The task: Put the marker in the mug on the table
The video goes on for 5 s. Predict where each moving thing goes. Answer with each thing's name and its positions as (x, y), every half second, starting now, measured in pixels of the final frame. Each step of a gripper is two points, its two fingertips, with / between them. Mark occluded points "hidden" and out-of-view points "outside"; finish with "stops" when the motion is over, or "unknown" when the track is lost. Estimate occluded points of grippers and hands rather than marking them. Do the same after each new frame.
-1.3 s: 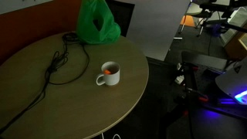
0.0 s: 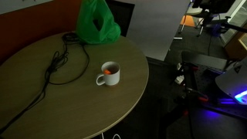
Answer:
gripper: (194, 8)/(205, 22) (153, 25)/(163, 39) (131, 33)/(143, 47) (131, 39)/(145, 51) (125, 49)/(142, 57) (116, 54)/(132, 60) (112, 61)/(123, 66) (109, 67)/(117, 71) (107, 68)/(114, 72) (107, 71)/(113, 74) (108, 73)/(111, 74)

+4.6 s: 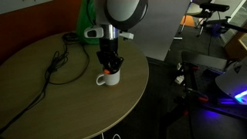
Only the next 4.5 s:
orange marker: (111, 76) (110, 75) (108, 68) (110, 58) (121, 58) (132, 59) (138, 62) (137, 71) stops
gripper: (107, 72)/(113, 74) (108, 73)/(111, 74) (104, 66)/(107, 67) (107, 56)/(111, 57) (125, 53)/(129, 53) (135, 60)/(138, 61) (137, 62)/(140, 62) (134, 65)/(141, 65) (131, 65)/(146, 68) (127, 60)/(143, 64)

